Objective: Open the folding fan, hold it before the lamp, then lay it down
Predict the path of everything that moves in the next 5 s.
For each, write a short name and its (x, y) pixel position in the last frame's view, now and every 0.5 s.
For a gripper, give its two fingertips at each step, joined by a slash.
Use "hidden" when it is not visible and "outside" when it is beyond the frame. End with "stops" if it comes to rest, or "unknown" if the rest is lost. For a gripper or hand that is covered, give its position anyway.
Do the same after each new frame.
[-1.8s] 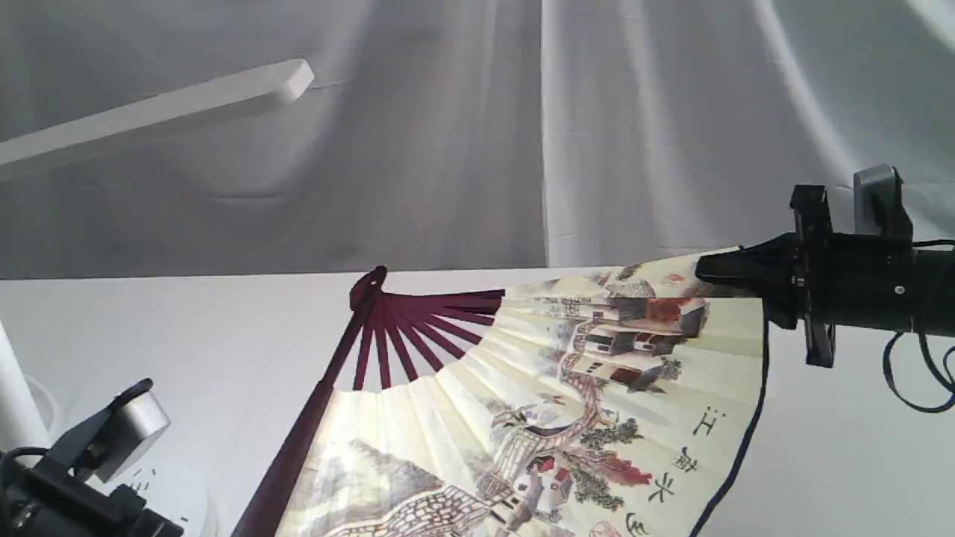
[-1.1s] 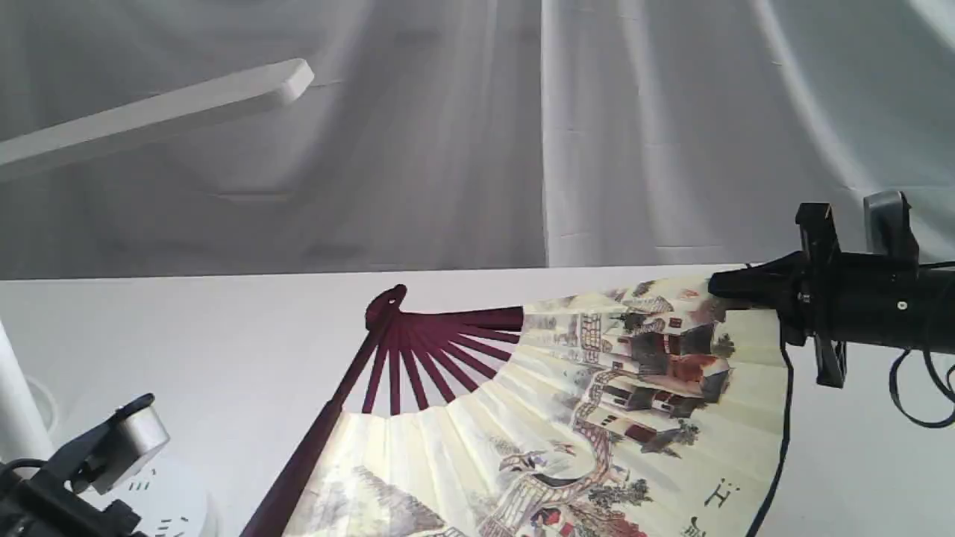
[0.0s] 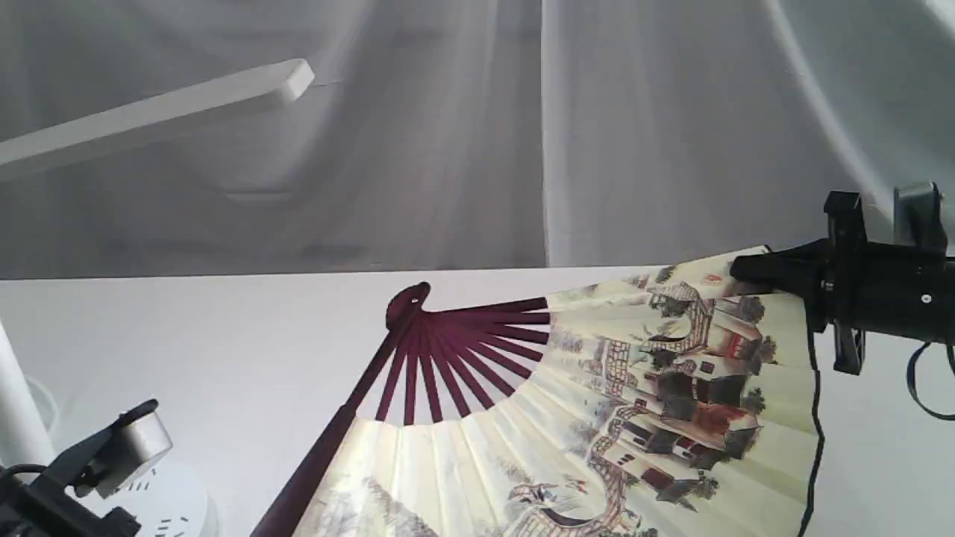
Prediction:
painted folding fan: (561, 437) (560, 433) (551, 422) (510, 401) (468, 386) (425, 376) (383, 366) (355, 353) (337, 338) (320, 322) (299, 304)
left gripper: outside outside outside outside outside outside (121, 494)/(116, 510) (112, 482)/(107, 498) (97, 463)/(93, 479) (82, 444)/(78, 459) outside
right gripper: (731, 264)/(731, 274) (733, 261)/(733, 272) (734, 252)/(734, 263) (706, 211)/(706, 221) (676, 192)/(676, 203) (644, 189)/(644, 200) (613, 186)/(613, 197) (592, 174)/(592, 185) (579, 157)/(579, 167) (567, 139)/(567, 150) (547, 127)/(547, 138)

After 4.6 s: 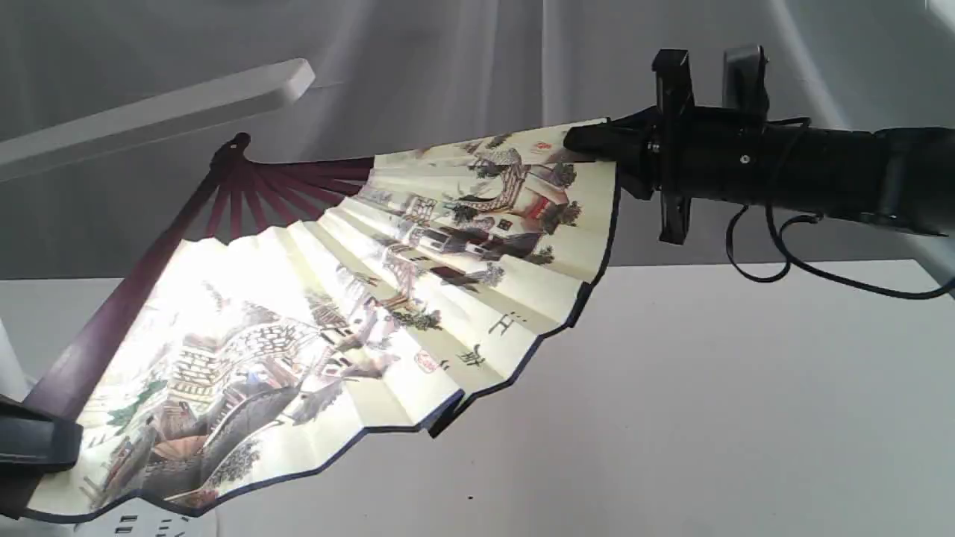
painted folding fan: (316, 319) (295, 301) (274, 282) (254, 265) (243, 257) (238, 255) (234, 254) (234, 254) (238, 254) (258, 263) (294, 301)
right gripper: (564, 136)/(564, 146) (542, 125)/(542, 136) (520, 114)/(520, 125) (501, 106)/(501, 116) (489, 106)/(489, 116) (484, 108)/(484, 117) (480, 109)/(480, 118) (480, 109)/(480, 118) (485, 109)/(485, 118) (508, 112)/(508, 123) (549, 139)/(549, 149)

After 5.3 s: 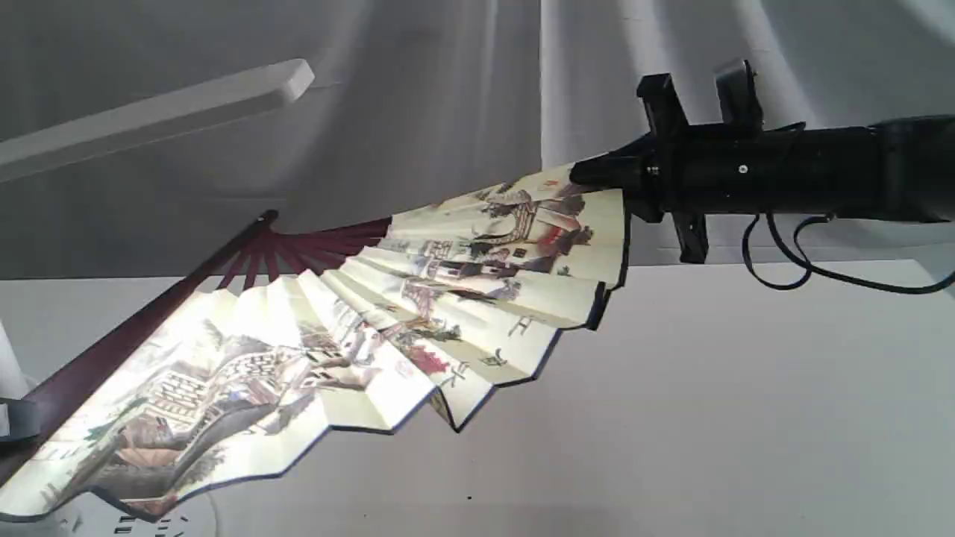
painted folding fan: (315, 342) (396, 371) (459, 404) (494, 440) (504, 451) (505, 453) (501, 446) (494, 435) (496, 426) (501, 418) (502, 414)
left gripper: (37, 416)/(36, 430) (145, 439)/(142, 452) (223, 466)/(220, 479) (257, 501)/(254, 513) (283, 515)/(280, 527) (287, 517)/(284, 529) (291, 503)/(288, 515) (296, 478)/(293, 490) (307, 460)/(304, 472) (320, 444)/(317, 455) (326, 436)/(323, 449)
right gripper: (570, 170)/(570, 180) (629, 214)/(629, 224) (669, 260)/(669, 270) (682, 310)/(682, 319) (682, 327)/(682, 337) (683, 333)/(683, 342) (684, 332)/(684, 342) (685, 326)/(685, 337) (687, 328)/(688, 339) (690, 332)/(691, 343) (686, 331)/(697, 348)

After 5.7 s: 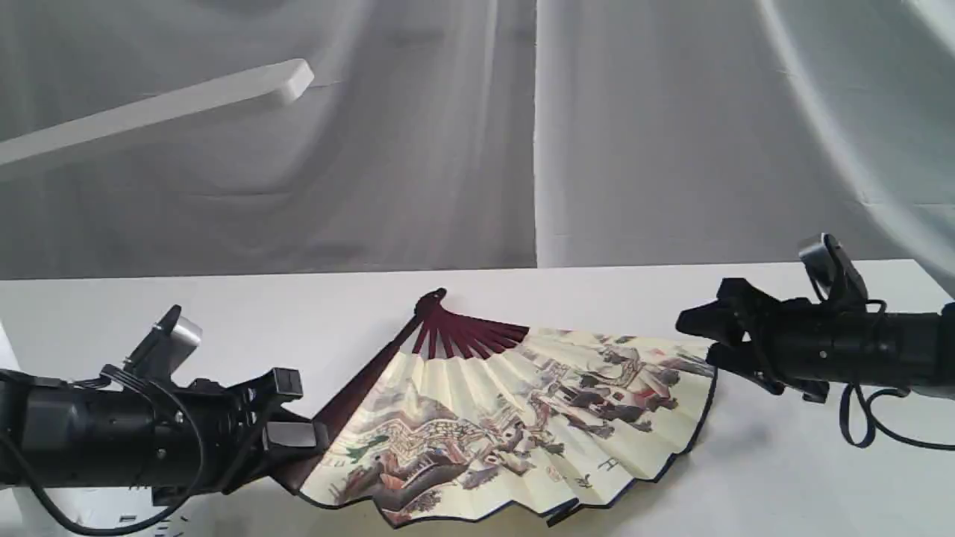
left gripper: (327, 434)/(324, 447) (331, 445)/(325, 464) (340, 441)/(337, 456) (333, 479)/(325, 504) (279, 513)/(269, 534) (198, 515)/(187, 535) outside outside outside outside outside
right gripper: (676, 322)/(707, 355) (655, 306)/(678, 342) (651, 321)/(675, 354) (683, 348)/(724, 371) (770, 416)/(795, 433) (842, 422)/(855, 439) outside outside outside outside outside

